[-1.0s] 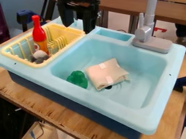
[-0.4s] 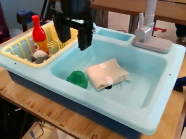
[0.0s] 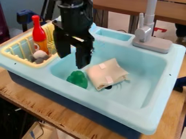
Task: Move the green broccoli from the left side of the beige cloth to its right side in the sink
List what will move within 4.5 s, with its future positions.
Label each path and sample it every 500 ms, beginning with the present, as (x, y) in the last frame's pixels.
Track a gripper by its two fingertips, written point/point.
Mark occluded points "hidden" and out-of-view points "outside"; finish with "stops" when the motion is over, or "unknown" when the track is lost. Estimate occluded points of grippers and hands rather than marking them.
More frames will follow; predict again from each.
green broccoli: (77, 81) (77, 81) (77, 81) (78, 81) (83, 66) (107, 67) (126, 83) (139, 86) (139, 84) (137, 83)
black robot gripper: (64, 57)/(81, 68) (64, 64)/(82, 76) (65, 72)/(82, 83) (72, 77)/(83, 84) (77, 61)/(86, 66) (101, 60)/(109, 66) (120, 77)/(129, 83) (134, 79)/(143, 86) (133, 73)/(147, 81) (130, 67)/(149, 78)

